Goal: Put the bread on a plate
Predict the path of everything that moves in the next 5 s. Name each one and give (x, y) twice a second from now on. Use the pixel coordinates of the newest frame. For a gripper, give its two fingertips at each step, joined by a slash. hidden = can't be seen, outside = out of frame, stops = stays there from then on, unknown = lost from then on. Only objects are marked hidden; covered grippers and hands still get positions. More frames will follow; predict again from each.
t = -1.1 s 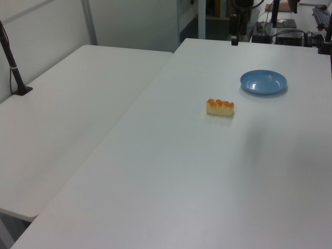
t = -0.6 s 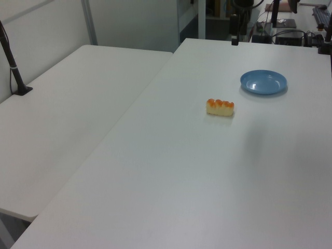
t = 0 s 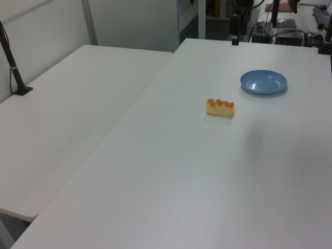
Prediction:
bread with orange top: (220, 107) (220, 107) (220, 107) (220, 107) (220, 107) (220, 107) (220, 108) (220, 108) (219, 107) (224, 92) (238, 73)
gripper: (243, 35)/(236, 45) (242, 38)/(235, 48) (235, 45)/(228, 54) (227, 60)/(220, 70) (222, 78)/(217, 89) (225, 94)/(221, 106) (225, 100)/(222, 112) (221, 108)/(219, 118) (220, 110)/(219, 115) (224, 94)/(223, 99) (240, 73)/(240, 77)

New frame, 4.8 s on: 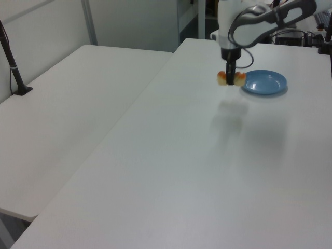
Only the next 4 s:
bread with orange top: (231, 78) (249, 64) (260, 69) (262, 75) (262, 79) stops
gripper: (233, 80)/(232, 85) (251, 66)/(250, 71) (261, 71)/(261, 76) (263, 77)/(263, 83) (263, 73)/(262, 85) (262, 52)/(260, 63) (262, 29)/(256, 39) (243, 32)/(236, 42) (235, 38)/(230, 48)

